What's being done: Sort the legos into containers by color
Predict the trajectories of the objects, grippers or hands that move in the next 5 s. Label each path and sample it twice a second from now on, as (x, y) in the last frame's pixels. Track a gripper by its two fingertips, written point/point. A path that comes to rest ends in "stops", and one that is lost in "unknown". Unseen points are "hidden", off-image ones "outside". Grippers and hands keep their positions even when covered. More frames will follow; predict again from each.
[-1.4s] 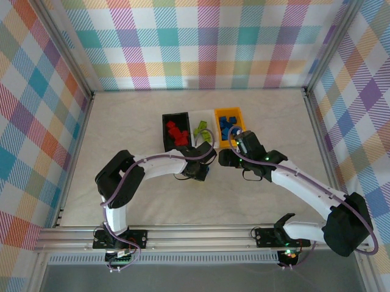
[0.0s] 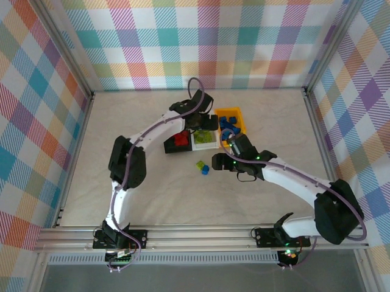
blue lego brick: (205, 170) hidden hidden hidden hidden hidden hidden (229, 118) stops
robot's left gripper: (193, 125)/(213, 125) (171, 144)/(192, 142) (163, 155)/(185, 153) (163, 155)/(185, 153) (168, 160)/(189, 160) (174, 165)/(195, 167) (190, 162)/(209, 165) (196, 164)/(205, 167) (203, 152)/(211, 154) (202, 122)/(211, 122) (187, 122)/(209, 123)
robot's right gripper: (215, 163)/(231, 163) (198, 171)/(214, 169) (202, 169)/(211, 168) (208, 169)/(212, 168) (228, 131)/(232, 131) (223, 122)/(236, 123) (226, 133)/(240, 135) (229, 139)/(244, 141) (231, 142)/(245, 144) (232, 141)/(247, 143) (231, 140)/(251, 143)

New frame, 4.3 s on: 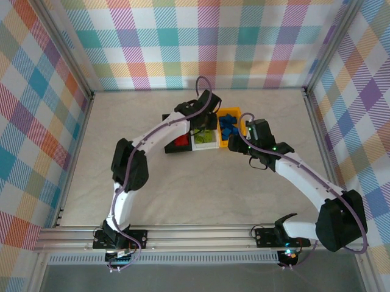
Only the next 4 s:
robot's left gripper: (205, 123)/(213, 123) (195, 124)/(215, 125) (152, 120)/(176, 116) (107, 149)/(129, 143) (117, 147)/(138, 143) (119, 148)/(139, 144) stops
robot's right gripper: (232, 142)/(247, 144) (231, 141)/(250, 144) (233, 140)/(254, 144) (238, 142)/(259, 146) (248, 142)/(270, 145) (265, 147)/(286, 150) (259, 144)/(279, 145) (260, 141)/(281, 142) (261, 140)/(281, 142)

